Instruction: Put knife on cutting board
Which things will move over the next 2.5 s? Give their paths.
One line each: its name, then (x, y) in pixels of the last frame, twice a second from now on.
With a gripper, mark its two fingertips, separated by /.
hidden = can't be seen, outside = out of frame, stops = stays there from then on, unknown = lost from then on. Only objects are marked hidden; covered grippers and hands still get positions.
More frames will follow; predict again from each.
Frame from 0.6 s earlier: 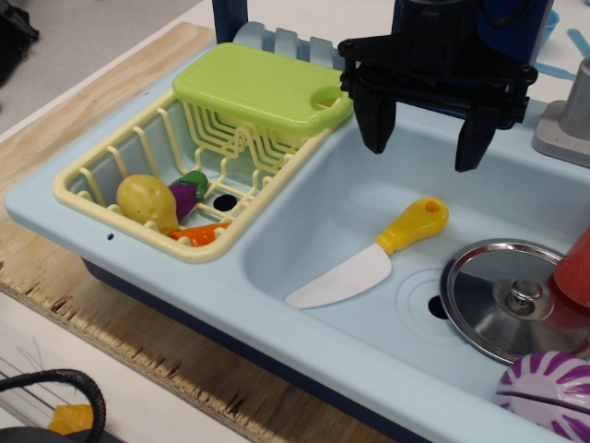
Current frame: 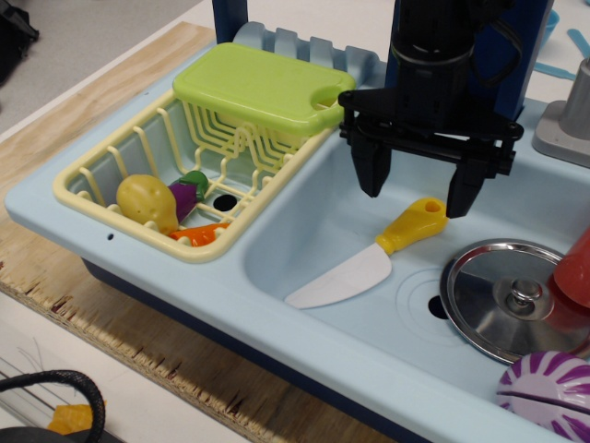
toy knife with yellow handle: (374, 256) (374, 256) (375, 261) (379, 241) (380, 183) (336, 96)
black robot gripper: (372, 195)/(455, 216) (373, 215)/(448, 237) (388, 221)/(434, 239) (406, 203)/(449, 227) (425, 152)/(464, 181) (393, 71)/(423, 102)

